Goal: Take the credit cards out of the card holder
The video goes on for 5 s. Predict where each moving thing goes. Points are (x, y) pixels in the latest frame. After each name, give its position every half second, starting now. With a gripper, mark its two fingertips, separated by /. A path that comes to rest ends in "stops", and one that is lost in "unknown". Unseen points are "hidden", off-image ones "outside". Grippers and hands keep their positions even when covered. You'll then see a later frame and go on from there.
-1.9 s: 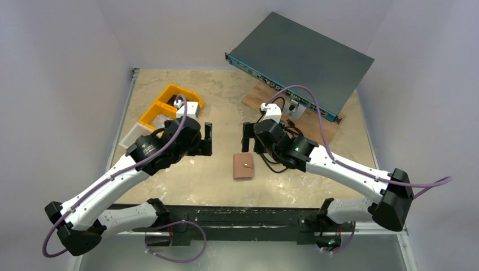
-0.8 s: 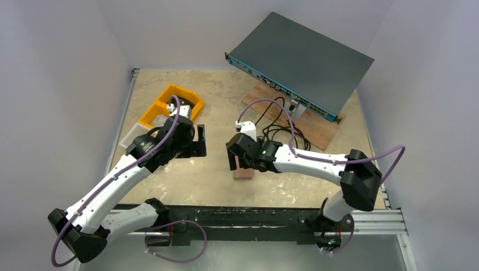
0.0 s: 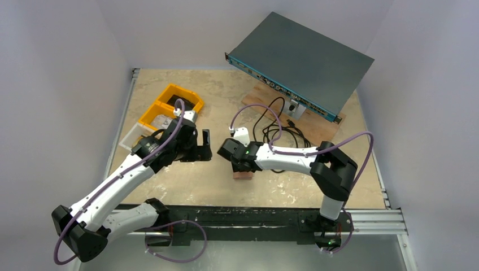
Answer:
brown leather card holder: (243, 166) (243, 166) (242, 167) (240, 167) (238, 165) (231, 168) (229, 170) (237, 172) stops
robot's left gripper: (187, 155)/(211, 154) (196, 159)/(218, 158) (219, 163)/(230, 160) (236, 163)/(236, 162) (232, 166)/(234, 165) (211, 160)/(218, 159) (209, 164)/(215, 163) (215, 167)/(220, 167) (221, 171)/(225, 170) (231, 170)/(234, 170) (243, 171)/(247, 171)
robot's right gripper: (240, 164)/(249, 162) (246, 163)/(248, 163) (244, 164)/(246, 164) (243, 166)/(244, 166) (247, 163)/(248, 163) (238, 153)/(239, 153) (243, 157)/(244, 157) (267, 179)/(268, 179) (263, 176)/(264, 176) (261, 176)/(263, 176) (252, 163)/(259, 163)

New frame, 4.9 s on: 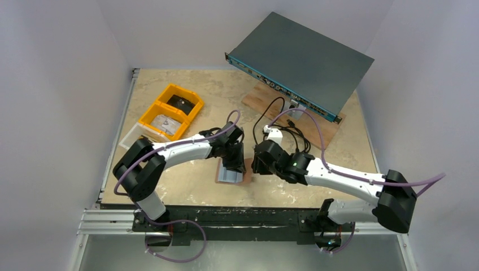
robot's left gripper: (242, 171)/(245, 170) (243, 173)/(254, 171) (238, 175)/(250, 173) (235, 167)/(248, 165) (210, 164)/(222, 161) (206, 163)/(210, 162) (210, 166)/(214, 164) (212, 167)/(216, 166) (212, 171)/(215, 169) (213, 170)/(216, 169) (218, 167)/(220, 167)
robot's right gripper: (253, 165)/(259, 165) (252, 165)/(255, 164) (250, 172)/(251, 172) (248, 173)/(249, 173) (229, 160)/(232, 159) (215, 172)/(219, 171) (223, 173)/(230, 172) (221, 175)/(236, 171) (226, 171)/(228, 171) (228, 171)/(229, 171) (229, 176)/(229, 176)

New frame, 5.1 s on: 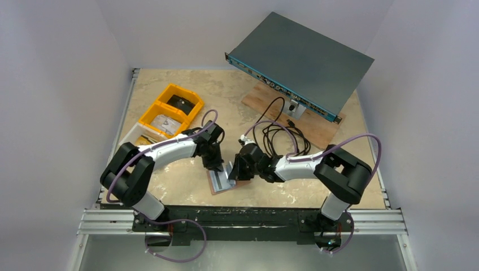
robot's left gripper: (221, 170)/(223, 169) (227, 168)/(228, 168) (237, 170)/(239, 169) (236, 170)/(239, 170) (218, 171)/(222, 170) (214, 177)/(216, 176) (217, 176)/(218, 175) stops
robot's right gripper: (229, 177)/(231, 177) (227, 173)/(234, 173) (237, 164)/(242, 164) (240, 175)/(241, 175) (240, 179)/(241, 179) (231, 181)/(233, 180) (229, 180)/(232, 180) (229, 179)/(232, 180) (231, 178)/(233, 180) stops

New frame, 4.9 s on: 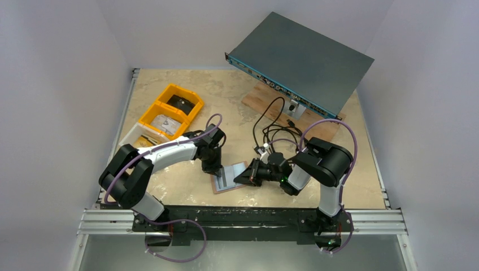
white card with black stripe: (228, 177) (232, 176) (231, 176) (235, 175) (240, 175) (237, 169) (233, 157) (230, 151) (229, 151) (211, 145) (185, 132)
robot's left gripper: (220, 175)/(220, 175) (219, 175)/(220, 175) (220, 175)/(220, 175) (219, 175)/(220, 175) (218, 174)/(218, 174) (216, 162)/(224, 162) (212, 152)/(223, 149) (223, 151)/(228, 148) (228, 149)/(228, 149) (206, 141)/(206, 140) (175, 123)/(176, 123)
robot's right gripper: (234, 179)/(234, 180) (238, 179)/(239, 180) (233, 175)/(235, 177) (238, 176)/(239, 177) (245, 176)/(245, 176) (240, 170)/(240, 170) (237, 157)/(238, 157) (234, 151)/(234, 151) (233, 150)/(234, 152) (237, 146)/(249, 150) (241, 150)/(255, 151)

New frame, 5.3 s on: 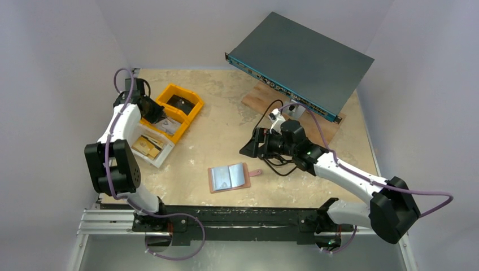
robot's left gripper: (165, 117)/(166, 116) (161, 116)/(165, 111) (154, 113)/(163, 103) (176, 142)/(188, 135) (182, 165)/(193, 159) (183, 166)/(195, 160) (185, 167)/(196, 162) (186, 167)/(196, 162) (193, 168)/(202, 164) (217, 173)/(218, 173) (218, 174)/(219, 174)
robot's right gripper: (240, 151)/(255, 151) (240, 152)/(255, 152) (240, 151)/(255, 151) (225, 162)/(242, 158) (217, 175)/(232, 171) (217, 177)/(231, 173) (216, 178)/(232, 174) (220, 179)/(230, 176) (224, 177)/(226, 177) stops

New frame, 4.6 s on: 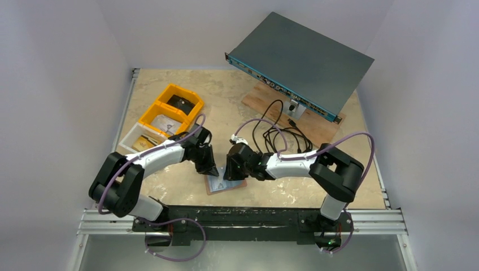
robot's left gripper: (218, 174)/(218, 174) (218, 175)/(219, 174) (227, 172)/(228, 171) (235, 171)/(237, 171) (219, 163)/(223, 162) (209, 175)/(212, 174) (212, 177)/(213, 177) (214, 176)/(215, 176) stops
robot's right gripper: (224, 177)/(228, 177) (224, 175)/(229, 174) (230, 167)/(236, 166) (235, 170)/(241, 169) (227, 175)/(233, 174) (221, 178)/(227, 178) (221, 177)/(227, 177) (222, 175)/(228, 176) (228, 175)/(231, 176) stops

